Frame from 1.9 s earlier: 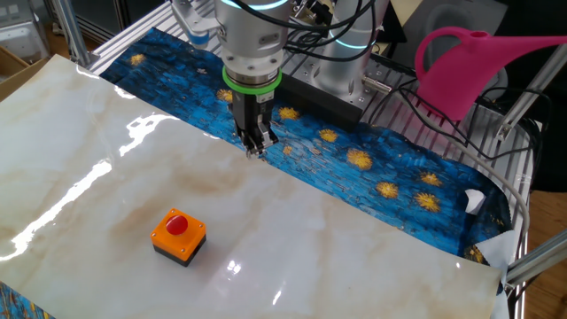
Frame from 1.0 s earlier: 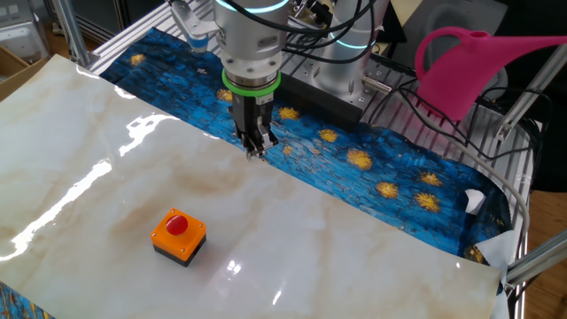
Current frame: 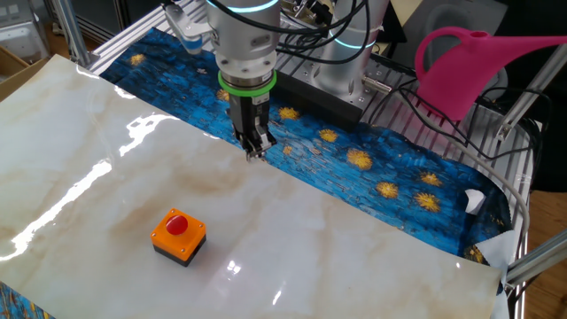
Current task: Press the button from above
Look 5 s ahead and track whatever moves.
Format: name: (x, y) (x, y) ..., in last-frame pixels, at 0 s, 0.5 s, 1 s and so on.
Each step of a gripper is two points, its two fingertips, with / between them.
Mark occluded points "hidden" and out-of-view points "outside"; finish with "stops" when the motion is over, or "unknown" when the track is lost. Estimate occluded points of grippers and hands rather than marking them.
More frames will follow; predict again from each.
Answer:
gripper: (253, 160)/(253, 160) (252, 157)/(252, 157) (249, 158)/(249, 158) (249, 158)/(249, 158) (242, 158)/(242, 158) (232, 163)/(232, 163) (224, 166)/(224, 166) (209, 170)/(209, 170) (192, 179)/(192, 179) (182, 188)/(182, 188) (181, 195)/(181, 195)

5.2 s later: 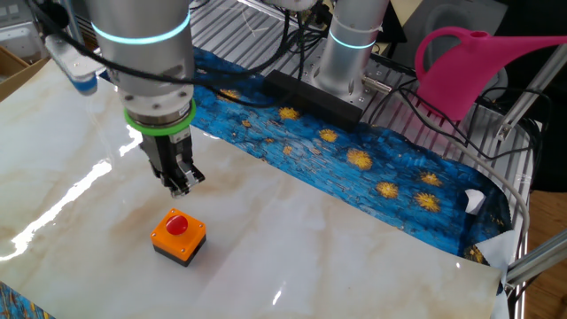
gripper: (177, 196)/(177, 196) (169, 206)/(169, 206) (174, 213)/(174, 213) (174, 214)/(174, 214) (175, 213)/(175, 213) (175, 213)/(175, 213) (175, 213)/(175, 213) (176, 211)/(176, 211) (175, 214)/(175, 214) (174, 215)/(174, 215) (177, 210)/(177, 210)

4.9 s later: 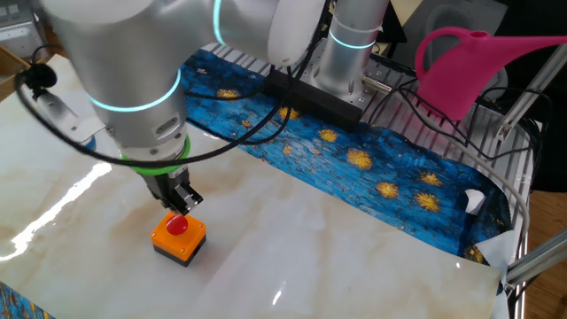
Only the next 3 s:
gripper: (177, 210)/(177, 210) (175, 217)/(175, 217) (168, 221)/(168, 221) (173, 222)/(173, 222) (180, 227)/(180, 227) (176, 229)/(176, 229) (178, 217)/(178, 217)

